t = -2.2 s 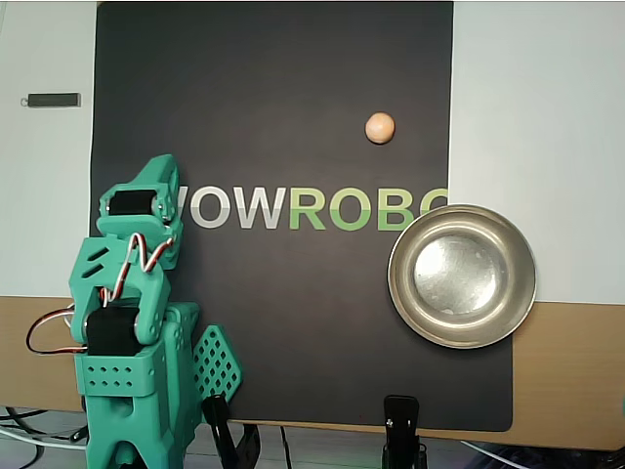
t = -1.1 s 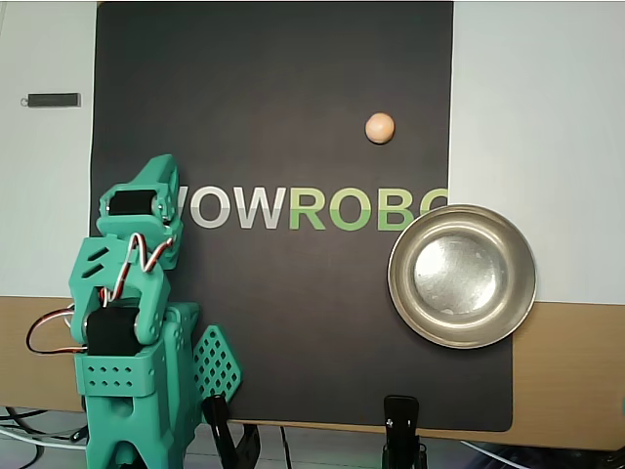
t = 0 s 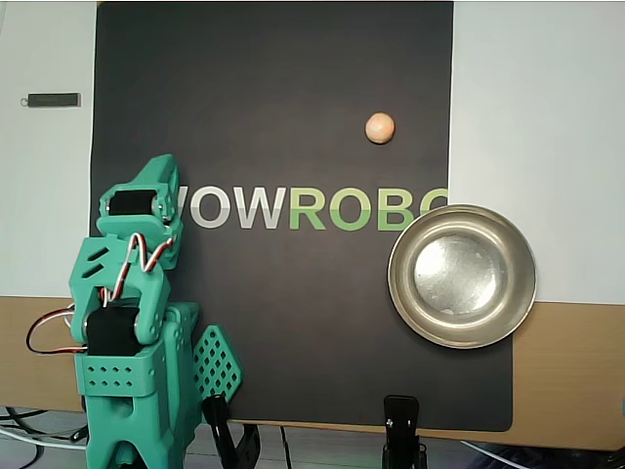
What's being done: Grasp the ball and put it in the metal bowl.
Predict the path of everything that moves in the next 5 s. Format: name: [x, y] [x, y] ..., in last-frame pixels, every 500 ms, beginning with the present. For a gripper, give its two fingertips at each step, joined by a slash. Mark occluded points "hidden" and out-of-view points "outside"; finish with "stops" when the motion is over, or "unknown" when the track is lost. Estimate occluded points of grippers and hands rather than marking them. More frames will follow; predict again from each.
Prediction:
teal robot gripper: [170, 158]/[174, 170] [170, 158]/[174, 170] [170, 158]/[174, 170] [170, 158]/[174, 170] [162, 174]/[164, 185] [154, 191]/[155, 201] [165, 190]/[164, 199] [204, 166]/[201, 172] [242, 141]/[238, 145] [271, 127]/[265, 129] [284, 131]/[277, 131]

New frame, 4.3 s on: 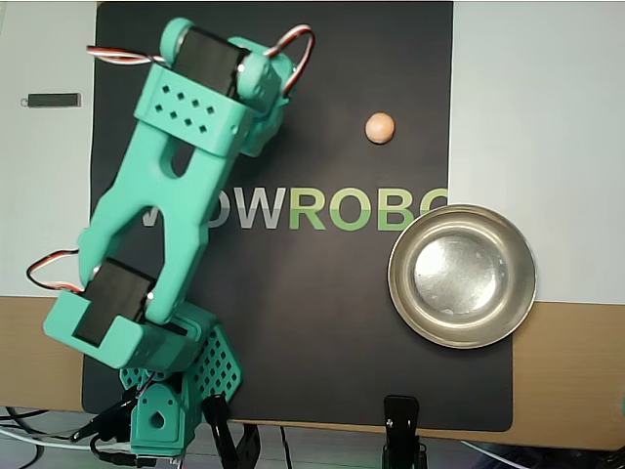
teal robot gripper: [266, 126]/[260, 129] [279, 130]/[272, 130] [292, 133]/[284, 131] [305, 135]/[297, 131] [313, 140]/[305, 135] [329, 128]/[316, 119] [341, 137]/[318, 122] [341, 137]/[318, 122] [342, 138]/[320, 123] stops

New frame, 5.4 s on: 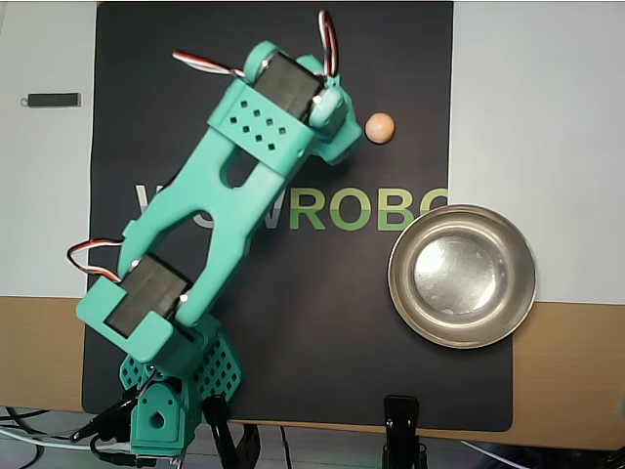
teal robot gripper: [347, 140]/[324, 125] [353, 144]/[331, 128] [359, 146]/[337, 129] [366, 147]/[345, 130] [376, 149]/[355, 131] [386, 148]/[365, 130] [395, 147]/[375, 128] [396, 147]/[376, 128] [398, 143]/[377, 124] [400, 139]/[378, 119] [398, 139]/[375, 119]

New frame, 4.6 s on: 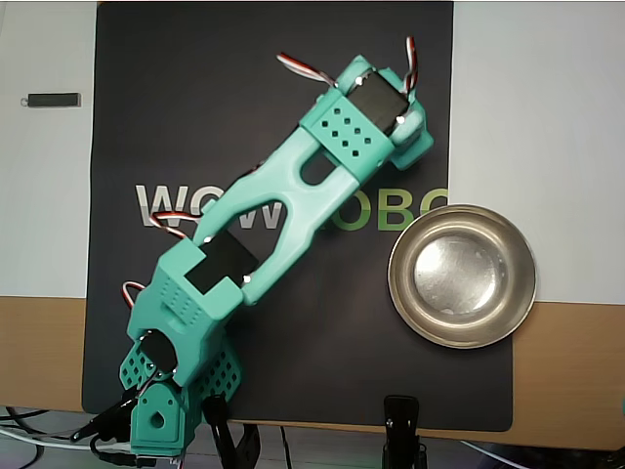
teal robot gripper: [400, 139]/[378, 118] [397, 140]/[374, 119] [394, 141]/[370, 119] [393, 140]/[369, 119] [391, 139]/[369, 118] [391, 138]/[369, 118] [391, 135]/[369, 117] [383, 138]/[359, 123] [372, 143]/[345, 131] [361, 149]/[332, 146] [371, 162]/[342, 168]

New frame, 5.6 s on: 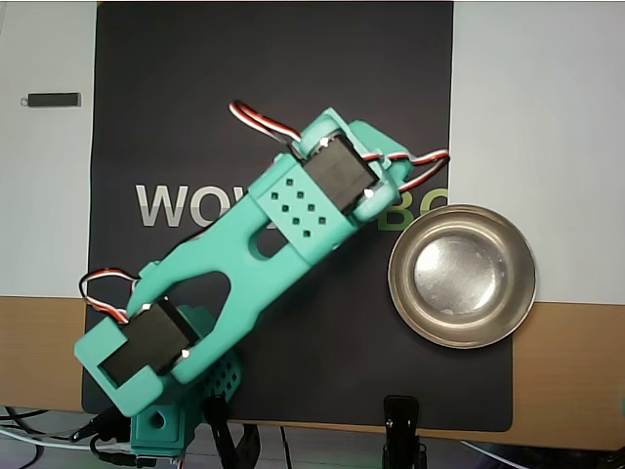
teal robot gripper: [391, 175]/[363, 188] [411, 200]/[384, 211] [427, 232]/[398, 240] [444, 259]/[414, 265] [465, 264]/[436, 269] [467, 265]/[437, 270] [467, 265]/[437, 270] [469, 265]/[437, 270] [472, 264]/[437, 270] [474, 268]/[436, 273] [462, 262]/[424, 268]

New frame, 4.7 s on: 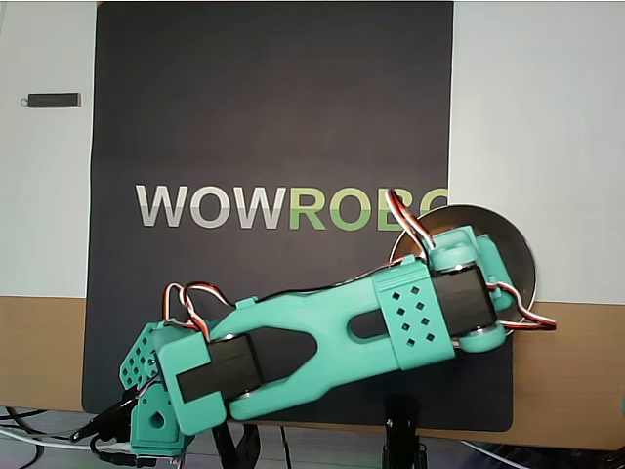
teal robot gripper: [469, 274]/[431, 278] [458, 254]/[420, 262] [394, 190]/[360, 206] [268, 130]/[244, 159] [209, 116]/[194, 149] [164, 107]/[156, 142] [172, 115]/[163, 149] [179, 122]/[170, 159] [176, 121]/[171, 164] [172, 123]/[171, 168] [174, 139]/[175, 171]

